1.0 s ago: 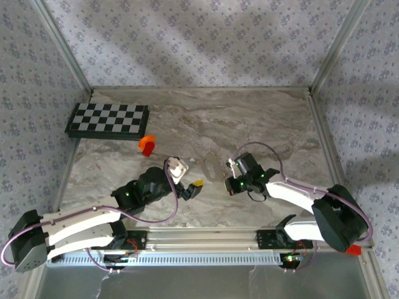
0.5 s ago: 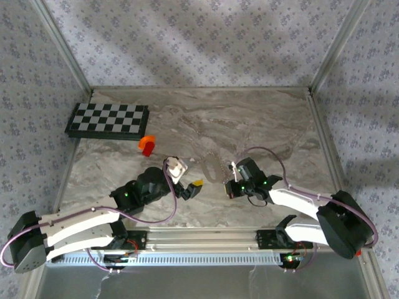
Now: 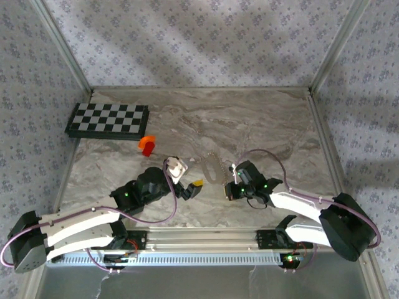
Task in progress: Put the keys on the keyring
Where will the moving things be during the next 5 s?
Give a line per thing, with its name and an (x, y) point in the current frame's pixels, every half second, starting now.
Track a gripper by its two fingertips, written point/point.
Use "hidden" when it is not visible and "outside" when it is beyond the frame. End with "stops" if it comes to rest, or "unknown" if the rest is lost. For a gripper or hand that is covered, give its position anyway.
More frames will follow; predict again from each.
robot's left gripper: (185, 162)/(201, 179) (185, 162)/(201, 179) (180, 164)/(197, 180) (163, 164)/(183, 175) (130, 154)/(155, 155) (105, 161)/(130, 158) (96, 169)/(121, 163) (94, 168)/(118, 161) (95, 161)/(117, 153) (98, 152)/(119, 144) (99, 146)/(120, 139)
robot's right gripper: (226, 191)/(226, 191) (227, 196)/(231, 195) (227, 189)/(237, 187) (237, 176)/(257, 175) (265, 161)/(288, 165) (271, 162)/(296, 165) (270, 165)/(294, 167) (268, 158)/(292, 161) (266, 152)/(289, 154) (267, 146)/(290, 148) (271, 140)/(294, 143)

